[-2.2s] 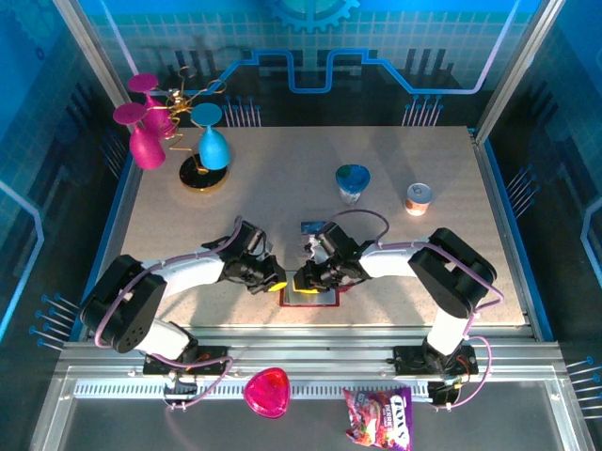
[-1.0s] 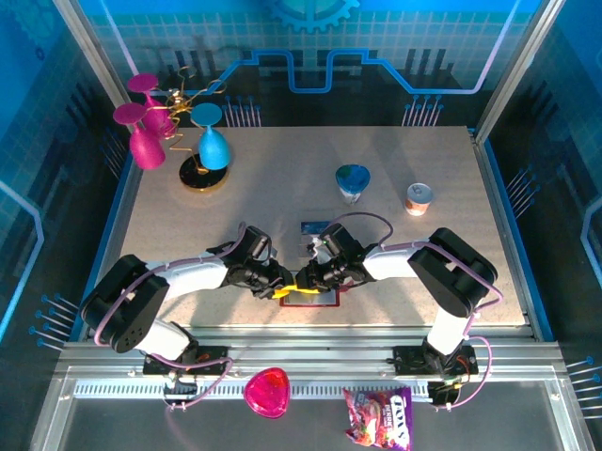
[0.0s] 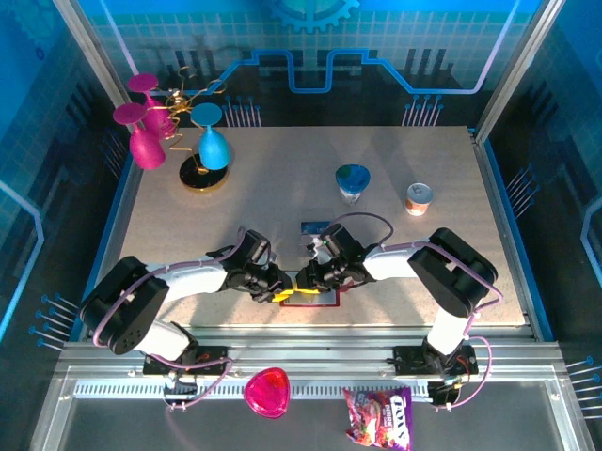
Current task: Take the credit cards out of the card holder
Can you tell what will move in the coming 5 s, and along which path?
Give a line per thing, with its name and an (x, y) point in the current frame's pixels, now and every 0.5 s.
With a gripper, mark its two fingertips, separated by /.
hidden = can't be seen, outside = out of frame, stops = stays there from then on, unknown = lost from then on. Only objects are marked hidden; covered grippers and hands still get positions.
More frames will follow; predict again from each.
robot's left gripper: (288, 295)/(292, 292) (289, 294)/(292, 292) (291, 293)/(295, 290) (294, 287)/(300, 282) (298, 279)/(305, 274) (303, 275)/(308, 272) (304, 275)/(307, 273) (303, 275)/(308, 272) (308, 273)/(318, 267) (312, 274)/(323, 268) (299, 272)/(311, 265)
robot's right gripper: (296, 288)/(301, 289) (296, 288)/(301, 289) (298, 283)/(304, 285) (317, 271)/(323, 273) (349, 282)/(357, 284) (351, 290)/(360, 293) (345, 286)/(346, 287) (337, 278)/(338, 278) (337, 278)/(338, 278) (341, 277)/(342, 277) (342, 270)/(347, 271)

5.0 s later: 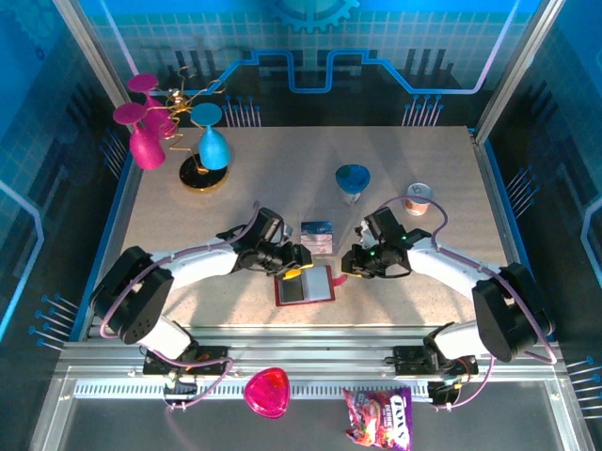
robot's left gripper: (300, 271)/(311, 265) (277, 284)/(286, 278) (280, 285)/(286, 280) (283, 280)/(289, 276) (286, 278)/(290, 275) (287, 282)/(291, 279) stops
robot's right gripper: (343, 270)/(347, 272) (316, 273)/(321, 274) (300, 280)/(304, 281) (307, 285)/(311, 286) (304, 280)/(309, 281) (302, 280)/(307, 281) stops

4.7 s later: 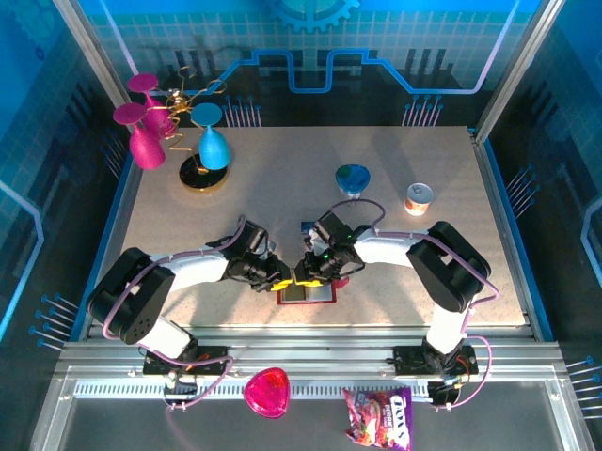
black credit card: (294, 286) (297, 285) (298, 285) (298, 285) (298, 285) (299, 285) (300, 285) (300, 285) (300, 285) (301, 285) (307, 285)
robot's right gripper: (297, 282)/(305, 284) (299, 282)/(308, 283) (298, 278)/(306, 280) (301, 281)/(308, 282) (302, 282)/(309, 283) (302, 284)/(309, 285) (304, 279)/(310, 280) (307, 284)/(313, 286) (306, 284)/(310, 285) (308, 284)/(310, 284) (312, 284)/(313, 284)

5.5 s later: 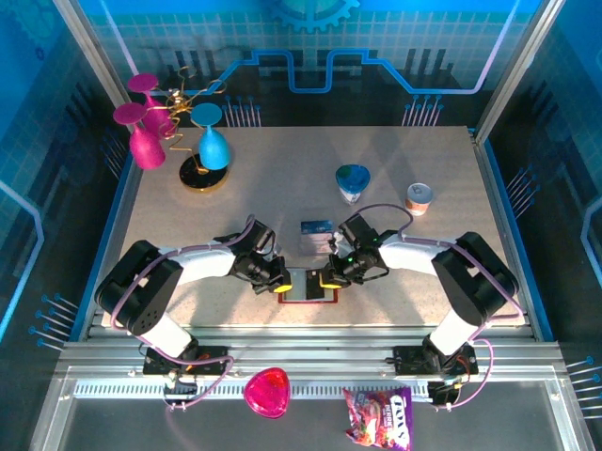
black credit card: (315, 285) (314, 283) (313, 282) (312, 281) (312, 279) (318, 267) (323, 256) (324, 247) (325, 238) (319, 219) (313, 211)
robot's left gripper: (289, 287)/(290, 287) (288, 289)/(290, 288) (285, 288)/(291, 285) (285, 285)/(290, 283) (282, 284)/(288, 281) (277, 274)/(283, 271) (270, 269)/(276, 266) (267, 269)/(273, 265) (265, 271)/(273, 266) (264, 268)/(271, 263) (262, 267)/(269, 262)
robot's right gripper: (323, 284)/(324, 284) (327, 283)/(328, 283) (321, 280)/(324, 281) (315, 278)/(318, 279) (316, 278)/(317, 279) (320, 267)/(320, 267) (332, 257)/(332, 257) (340, 253)/(340, 253) (334, 239)/(334, 239) (323, 215)/(323, 215) (318, 208)/(318, 208)

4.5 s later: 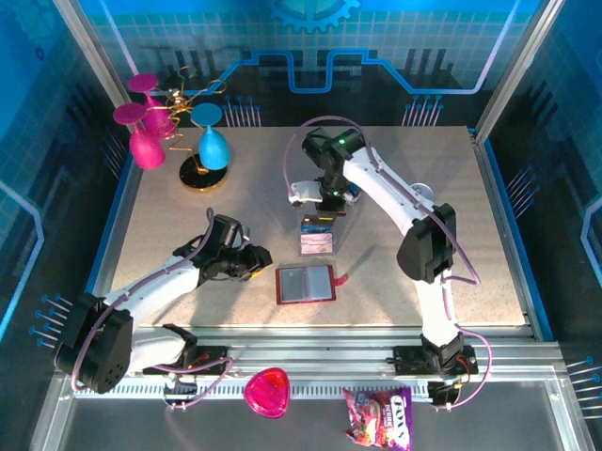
robot's right gripper: (324, 216)/(324, 216) (318, 208)/(318, 208) (321, 209)/(321, 209) (321, 215)/(321, 215) (322, 209)/(322, 203) (321, 215)/(322, 204) (320, 222)/(321, 205) (318, 215)/(319, 198) (314, 202)/(316, 184) (313, 200)/(315, 182) (314, 206)/(316, 189)

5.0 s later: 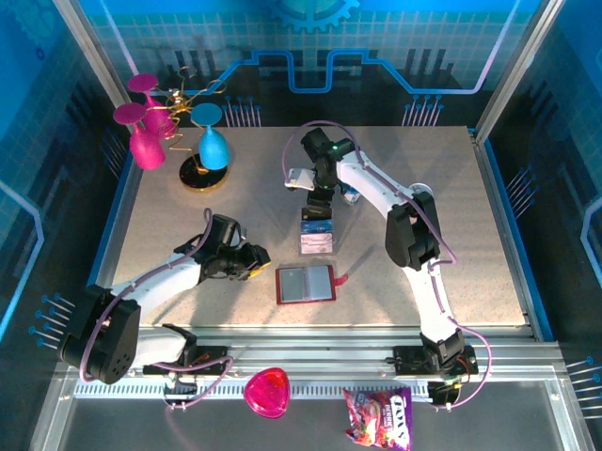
robot's left gripper: (262, 267)/(269, 262) (263, 267)/(270, 261) (270, 272)/(276, 267) (278, 278)/(284, 274) (278, 283)/(280, 281) (278, 286)/(278, 285) (277, 287)/(278, 286) (277, 287)/(278, 287) (277, 287)/(278, 287) (279, 282)/(284, 278) (285, 284)/(291, 280)
robot's right gripper: (314, 206)/(316, 189) (313, 210)/(315, 193) (311, 216)/(317, 203) (303, 249)/(311, 246) (295, 273)/(302, 274) (292, 284)/(300, 285) (288, 287)/(299, 288) (291, 287)/(302, 288) stops

